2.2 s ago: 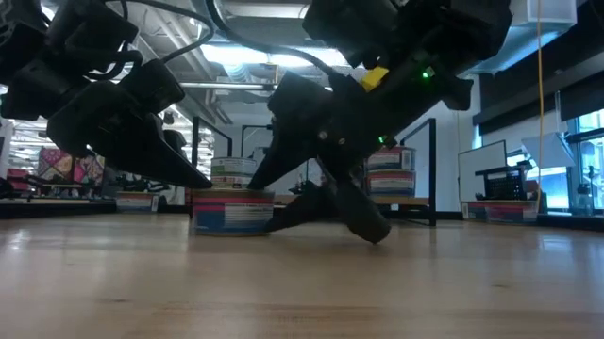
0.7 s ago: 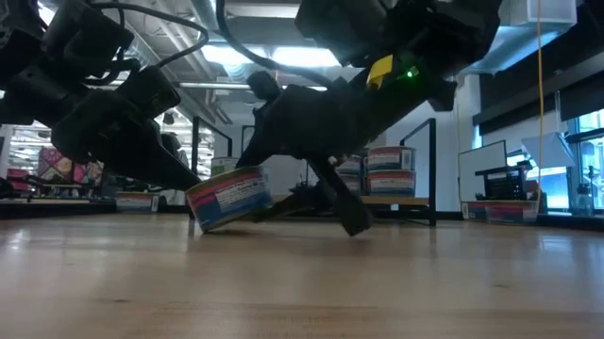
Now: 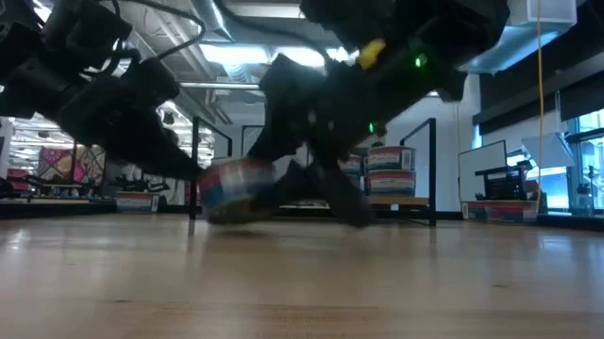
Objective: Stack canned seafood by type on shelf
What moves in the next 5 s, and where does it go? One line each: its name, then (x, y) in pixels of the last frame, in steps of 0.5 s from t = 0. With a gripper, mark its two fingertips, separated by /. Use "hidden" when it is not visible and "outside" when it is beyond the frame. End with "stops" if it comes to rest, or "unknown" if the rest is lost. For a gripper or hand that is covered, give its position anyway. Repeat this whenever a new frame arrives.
red and blue tuna can: (237, 191) (294, 166) (332, 160) (340, 176) (340, 180) stops
robot's left gripper: (203, 184)/(197, 179) (191, 178)/(190, 180) (194, 180)/(194, 183) (194, 180)/(194, 183) stops
robot's right gripper: (252, 198)/(244, 169) (298, 132)/(298, 116) (332, 161)/(336, 149) (336, 175)/(340, 162) (332, 183)/(338, 164) (356, 128)/(360, 117) (447, 130)/(448, 124) (487, 146)/(494, 143) (500, 166)/(503, 165) (499, 188)/(500, 187) (503, 200)/(503, 200)

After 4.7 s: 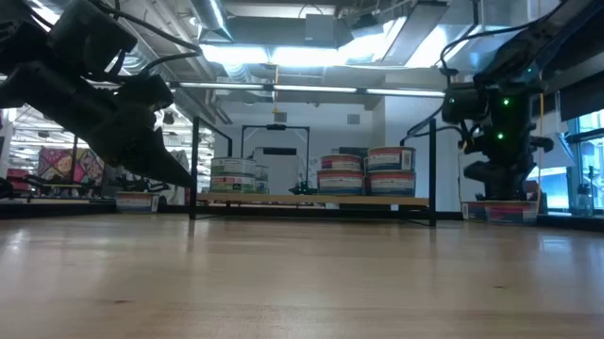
pink and blue salmon can: (511, 213) (512, 213) (514, 213) (516, 214) (508, 214) (458, 214) (409, 215) (337, 215) (309, 215) stops
robot's left gripper: (191, 184)/(193, 183) (191, 184)/(194, 183) (191, 184)/(194, 183) (191, 184)/(194, 183) (191, 183)/(194, 183) (192, 183)/(194, 183) (198, 175)/(201, 172) (210, 161)/(212, 153) (255, 158)/(259, 152) (286, 176)/(287, 171) (282, 188)/(282, 185)
robot's right gripper: (505, 196)/(505, 196) (507, 202)/(508, 201) (512, 208)/(513, 208) (517, 203)/(518, 203) (514, 203)/(514, 203) (491, 203)/(492, 202) (423, 216)/(423, 216) (350, 210)/(350, 210) (323, 160)/(323, 160) (348, 104)/(348, 104) (351, 106)/(349, 107)

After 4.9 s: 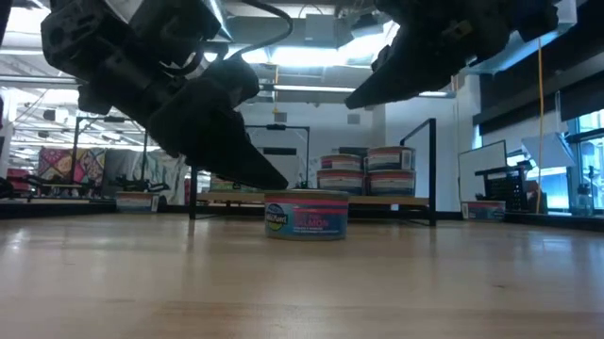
pink and blue salmon can: (306, 215) (304, 215) (299, 213) (295, 211) (292, 210) (292, 209) (291, 207) (288, 203) (285, 199) (302, 168) (318, 140)
robot's left gripper: (284, 185)/(285, 182) (278, 192)/(277, 192) (268, 199)/(266, 199) (262, 202)/(259, 203) (260, 204)/(256, 205) (259, 204)/(255, 206) (258, 205)/(254, 206) (251, 204)/(246, 204) (251, 203)/(246, 203) (252, 199)/(249, 199) (220, 196)/(214, 196)
robot's right gripper: (348, 102)/(347, 103) (363, 163)/(343, 155) (353, 223)/(323, 188) (337, 222)/(311, 180) (335, 220)/(307, 175) (337, 221)/(306, 175) (329, 230)/(299, 183) (325, 229)/(296, 182) (303, 226)/(279, 180) (293, 211)/(278, 182) (314, 134)/(310, 111)

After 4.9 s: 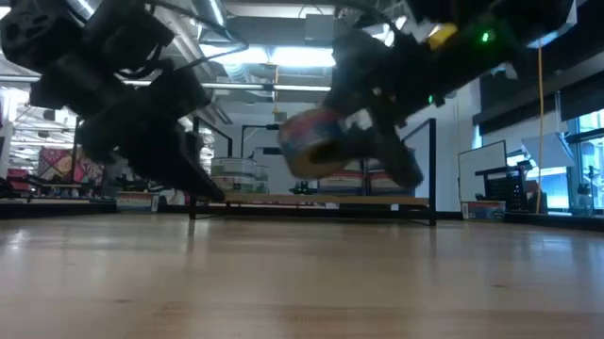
pink and blue salmon can: (315, 143) (331, 129) (338, 130) (341, 142) (343, 151) (343, 151) (342, 151) (342, 151) (342, 157) stops
robot's left gripper: (226, 194)/(220, 193) (218, 195)/(214, 194) (219, 194)/(215, 193) (220, 194)/(215, 193) (219, 194)/(215, 193) (219, 194)/(215, 193) (220, 194)/(215, 193) (220, 194)/(215, 193) (220, 194)/(215, 193) (220, 194)/(215, 193) (204, 202)/(199, 203)
robot's right gripper: (311, 155)/(304, 130) (328, 127)/(330, 109) (337, 144)/(339, 130) (335, 159)/(337, 145) (333, 170)/(335, 145) (333, 167)/(336, 143) (329, 163)/(332, 141) (334, 162)/(336, 142) (336, 161)/(337, 143) (326, 148)/(327, 130) (324, 153)/(321, 140)

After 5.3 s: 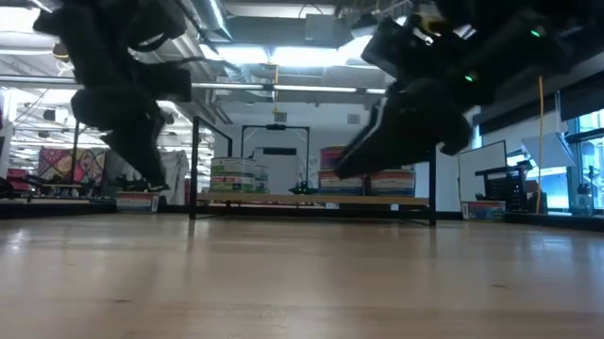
robot's left gripper: (165, 182)/(162, 184) (118, 167)/(124, 175) (173, 184)/(171, 184) (276, 183)/(278, 185) (308, 196)/(313, 200) (310, 192)/(315, 195) (318, 202)/(322, 204) (324, 202)/(330, 203) (327, 197)/(333, 199) (324, 168)/(328, 168) (232, 82)/(236, 82)
robot's right gripper: (334, 171)/(335, 160) (376, 197)/(377, 187) (382, 202)/(383, 190) stops

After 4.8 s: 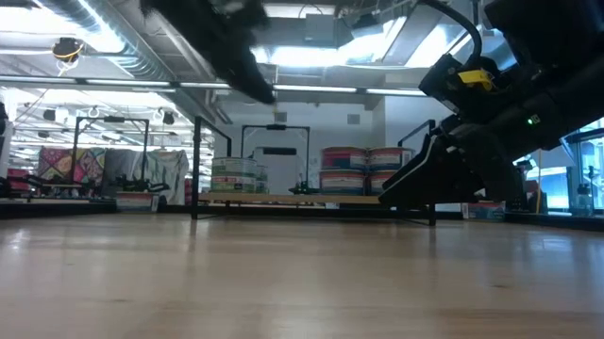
red and blue tuna can: (343, 183) (343, 183) (343, 183) (343, 183) (343, 183) (343, 183) (343, 183) (346, 183) (354, 183) stops
pink and blue salmon can: (343, 159) (343, 159) (343, 159) (343, 159) (343, 159) (343, 159) (344, 159) (347, 159) (355, 159) stops
orange and blue seafood can: (138, 202) (138, 202) (138, 202) (138, 202) (138, 202) (138, 202) (135, 202) (127, 202) (115, 202) stops
wooden shelf with black frame: (313, 173) (313, 173) (313, 173) (313, 173) (313, 173) (313, 173) (314, 173) (317, 173) (326, 173) stops
green and white seafood can: (234, 167) (234, 167) (234, 167) (234, 167) (234, 167) (234, 167) (234, 167) (237, 167) (244, 167) stops
green and white seafood can: (234, 185) (234, 185) (234, 185) (234, 185) (234, 185) (234, 185) (234, 185) (237, 185) (244, 185) stops
red and blue seafood can: (392, 159) (392, 159) (392, 159) (392, 159) (392, 159) (392, 159) (392, 159) (395, 159) (403, 159) stops
red and blue seafood can: (392, 184) (392, 184) (392, 184) (392, 184) (392, 184) (392, 184) (392, 184) (395, 184) (403, 184) stops
robot's left gripper: (273, 107)/(276, 107) (195, 75)/(201, 73) (158, 130)/(174, 136) (141, 175)/(158, 183) (141, 180)/(157, 192) (146, 171)/(158, 184) (143, 187)/(148, 196) (132, 187)/(134, 194) (113, 182)/(113, 190) (101, 183)/(102, 191) (104, 175)/(106, 181)

